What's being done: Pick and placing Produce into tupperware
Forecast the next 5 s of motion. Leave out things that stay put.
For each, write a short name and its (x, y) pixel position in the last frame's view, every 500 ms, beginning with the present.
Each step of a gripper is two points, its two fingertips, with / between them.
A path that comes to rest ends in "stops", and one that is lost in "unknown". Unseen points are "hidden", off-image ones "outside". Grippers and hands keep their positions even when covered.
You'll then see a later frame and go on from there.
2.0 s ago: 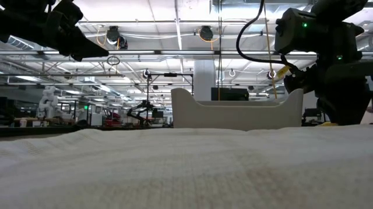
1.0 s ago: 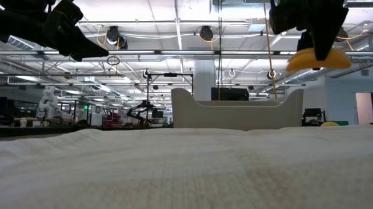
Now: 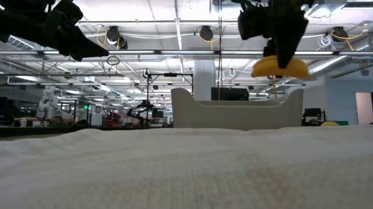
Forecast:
yellow banana bunch: (280, 68) (250, 74) (240, 92) (242, 96) (245, 99) (243, 104) (242, 106) hidden hidden hidden hidden
robot's right gripper: (279, 65)/(277, 73) (254, 76)/(250, 82) (247, 92)/(241, 96) (248, 100)/(241, 103) (258, 103)/(246, 105) (257, 113)/(244, 114) (263, 119)/(249, 121) (265, 125)/(251, 126) (262, 124)/(249, 126) (258, 130)/(246, 130) (257, 130)/(246, 131)

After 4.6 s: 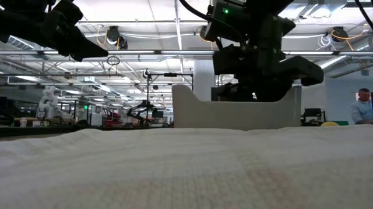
robot's right gripper: (259, 131)/(248, 131) (257, 130)/(245, 131) (258, 130)/(242, 131) (261, 115)/(245, 118) (247, 96)/(236, 99) (237, 77)/(237, 77) (230, 44)/(230, 44) (242, 32)/(242, 32) (256, 46)/(256, 46) (264, 76)/(264, 76) (263, 75)/(263, 75)

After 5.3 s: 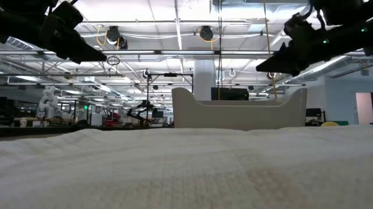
robot's right gripper: (257, 67)/(257, 67) (266, 79)/(266, 79) (286, 83)/(286, 83) (291, 81)/(291, 81) (307, 87)/(307, 87) (317, 95)/(317, 95) (323, 104)/(323, 104) (321, 109)/(322, 109) (316, 111)/(328, 109) (318, 117)/(335, 113) (327, 125)/(345, 119)

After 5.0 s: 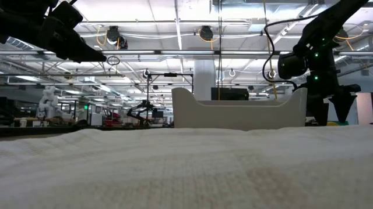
yellow lemon: (330, 128) (330, 128) (330, 128) (330, 128) (322, 127) (316, 120) (292, 107) (268, 95) (242, 77) (228, 59) (222, 37)
robot's right gripper: (327, 125)/(345, 119) (327, 131)/(344, 124) (327, 133)/(340, 128) (329, 132)/(337, 128) (322, 128)/(331, 125) (314, 121)/(323, 120) (300, 117)/(307, 116) (267, 99)/(273, 101) (240, 77)/(243, 81) (226, 58)/(227, 63) (218, 34)/(218, 41)

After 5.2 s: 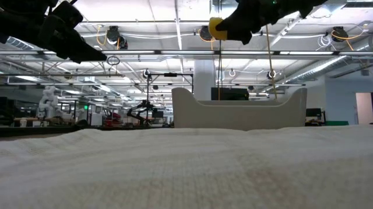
yellow lemon: (219, 28) (220, 23) (222, 22) (233, 39) (240, 46) (243, 49) (244, 68) (247, 85) (247, 89) (249, 110) (245, 110)
robot's right gripper: (218, 28)/(217, 36) (218, 22)/(218, 31) (222, 26)/(222, 33) (236, 41)/(235, 48) (247, 45)/(244, 54) (249, 48)/(245, 57) (250, 67)/(245, 74) (254, 85)/(248, 90) (256, 90)/(247, 93) (258, 111)/(249, 111) (252, 111)/(246, 112)

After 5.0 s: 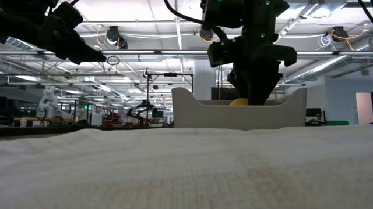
white plastic container: (240, 113) (240, 113) (242, 110) (243, 107) (244, 107) (246, 111) stops
robot's right gripper: (252, 111)/(246, 112) (257, 124)/(252, 124) (260, 129)/(254, 128) (256, 129)/(251, 128) (255, 129)/(249, 128) (253, 129)/(246, 126) (247, 118)/(241, 115) (235, 99)/(231, 97) (232, 93)/(232, 93) (224, 88)/(224, 88) (237, 88)/(237, 88)

